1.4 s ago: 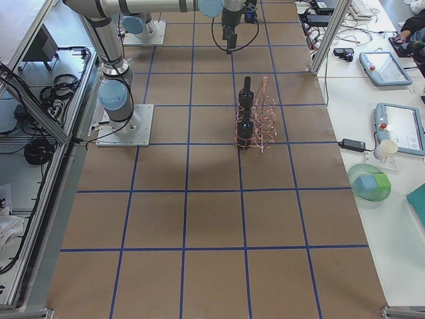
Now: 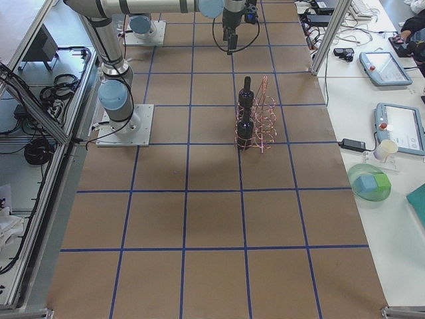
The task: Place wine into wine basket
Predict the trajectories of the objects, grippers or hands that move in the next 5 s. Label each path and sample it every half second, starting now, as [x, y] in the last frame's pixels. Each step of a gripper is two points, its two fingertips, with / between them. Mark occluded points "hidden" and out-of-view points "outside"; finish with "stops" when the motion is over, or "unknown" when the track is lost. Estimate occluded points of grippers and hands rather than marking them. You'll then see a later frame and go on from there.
dark wine bottle: [240, 19] [240, 19] [240, 19] [240, 19] [240, 19] [240, 19] [240, 19] [240, 19] [239, 19] [237, 20] [232, 30]
robot's left gripper: outside outside outside outside outside outside outside outside outside outside [241, 1]/[243, 4]

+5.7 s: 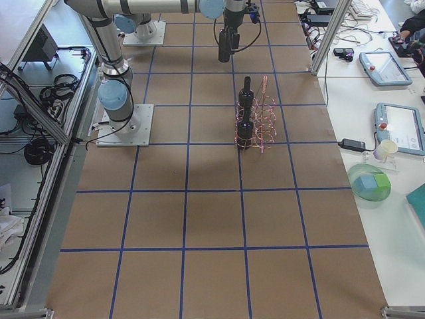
dark wine bottle: [225, 44] [223, 46] [220, 49] [219, 50] [218, 51] stops
robot's left gripper: [226, 21]/[230, 23] [222, 27]/[225, 30] [221, 28]/[225, 31] [220, 29]/[223, 32] [219, 30]/[223, 33] [219, 31]/[222, 34] [218, 30]/[223, 34] [220, 21]/[227, 28] outside/[230, 0] outside outside
robot's right gripper: [228, 40]/[232, 54] [228, 40]/[232, 54] [229, 40]/[232, 53] [228, 39]/[232, 52] [229, 40]/[233, 53] [229, 40]/[233, 53] [229, 40]/[233, 53] [229, 41]/[233, 54] [228, 44]/[232, 56] [222, 36]/[226, 48] [215, 23]/[218, 34]

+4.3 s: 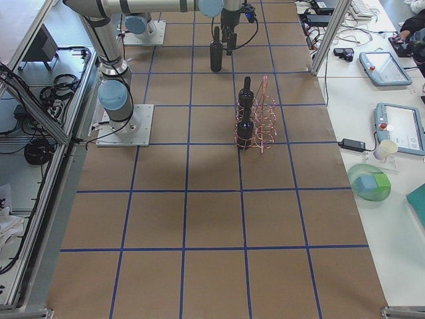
robot's right gripper: [224, 43]/[229, 54] [219, 27]/[222, 39] [211, 20]/[213, 30] [217, 24]/[217, 35] [220, 30]/[221, 39] [219, 31]/[220, 39] [219, 32]/[220, 39] [219, 36]/[219, 36] [219, 35]/[219, 35] [218, 29]/[220, 39] [215, 31]/[216, 41]

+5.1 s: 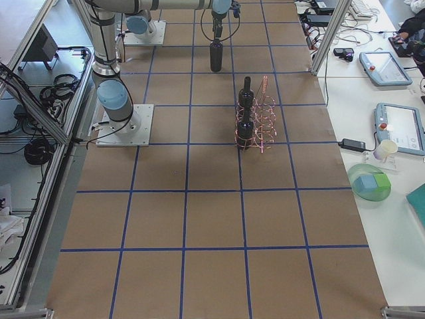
dark wine bottle: [216, 53] [219, 52] [222, 51] [223, 59] [224, 70] [224, 82] [239, 88] [245, 94] [248, 99] [248, 100] [248, 103]
robot's right gripper: [215, 31]/[216, 41] [215, 35]/[216, 39] [220, 34]/[221, 38] [225, 36]/[225, 40] [220, 47]/[221, 52] [224, 62]/[226, 66] [237, 69]/[240, 73] [247, 74]/[249, 79] [248, 80]/[250, 84] [248, 81]/[251, 86] [249, 84]/[251, 89]

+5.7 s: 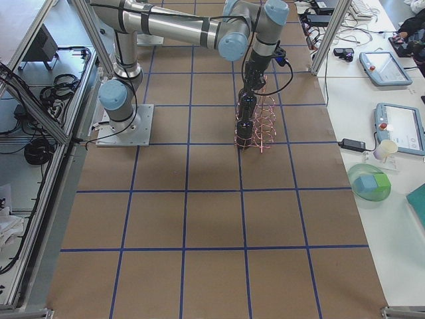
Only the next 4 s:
robot's right gripper: [248, 88]/[251, 93] [247, 91]/[250, 96] [246, 93]/[249, 98] [244, 95]/[247, 100] [242, 91]/[247, 101] [239, 76]/[246, 90] [242, 59]/[242, 72] [239, 47]/[240, 60] [236, 42]/[238, 54]

